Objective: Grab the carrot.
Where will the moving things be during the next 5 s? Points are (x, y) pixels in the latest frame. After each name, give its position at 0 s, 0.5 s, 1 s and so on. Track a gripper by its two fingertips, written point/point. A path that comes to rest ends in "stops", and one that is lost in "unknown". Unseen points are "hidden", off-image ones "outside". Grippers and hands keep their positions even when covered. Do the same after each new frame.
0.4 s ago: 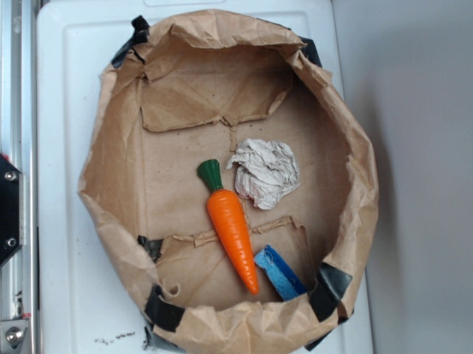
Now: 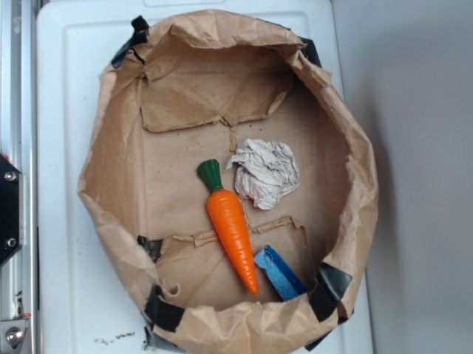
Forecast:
orange toy carrot: (229, 223) (229, 223) (229, 223) hidden hidden hidden hidden (229, 223) (229, 223) (231, 224) (218, 240)
black robot gripper: outside outside (129, 247)/(181, 199) outside outside outside (212, 264)/(297, 211) (205, 250)/(284, 202) (197, 235)/(269, 196) (205, 225)/(244, 202) (195, 239)/(225, 218)

